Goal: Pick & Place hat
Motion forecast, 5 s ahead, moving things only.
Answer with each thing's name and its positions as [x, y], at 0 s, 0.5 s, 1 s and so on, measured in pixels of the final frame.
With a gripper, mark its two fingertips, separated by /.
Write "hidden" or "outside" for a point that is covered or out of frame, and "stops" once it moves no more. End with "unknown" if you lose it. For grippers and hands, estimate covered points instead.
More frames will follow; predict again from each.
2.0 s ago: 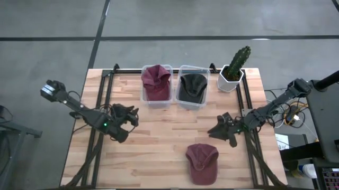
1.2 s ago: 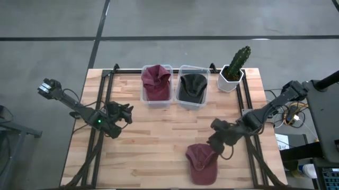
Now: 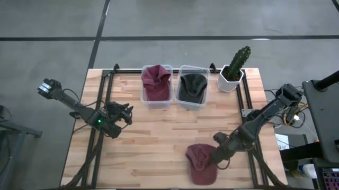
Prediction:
maroon baseball cap: [202, 164] [202, 164] [202, 164] [202, 164] [202, 164] [200, 165] [197, 162] [193, 151] [186, 134] [176, 115] [165, 89]
robot's left gripper: [129, 104]/[133, 107] [130, 104]/[133, 107] [129, 104]/[133, 107] [129, 104]/[133, 107] [130, 104]/[133, 107] [130, 105]/[134, 107] [131, 105]/[135, 107] [133, 106]/[136, 107] [135, 107]/[138, 108] stops
robot's right gripper: [216, 160]/[222, 157] [215, 157]/[222, 153] [211, 156]/[219, 154] [210, 157]/[217, 155] [209, 156]/[215, 155] [209, 155]/[210, 155] [203, 153]/[203, 153] [198, 143]/[198, 143] [192, 132]/[192, 132] [185, 111]/[185, 111] [176, 86]/[176, 86]

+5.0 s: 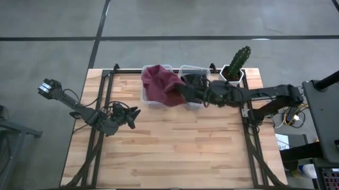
maroon baseball cap: [165, 89] [150, 80] [150, 75] [151, 78] [152, 81] [153, 83] [155, 83] stops
robot's right gripper: [176, 86]/[176, 86] [159, 74]/[159, 74] [156, 68]/[156, 68] [158, 68]/[158, 68] [160, 73]/[160, 73] [160, 78]/[161, 78] [161, 79]/[165, 78] [162, 80]/[166, 78] [164, 80]/[166, 79] [165, 80]/[167, 80] [169, 92]/[170, 90]

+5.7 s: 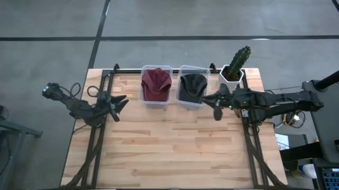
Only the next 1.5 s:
robot's left gripper: [127, 97]/[130, 101] [126, 98]/[128, 103] [130, 108]/[130, 113] [135, 107]/[135, 112]
robot's right gripper: [201, 100]/[202, 98] [214, 109]/[214, 107] [217, 113]/[216, 110] [217, 118]/[216, 116]

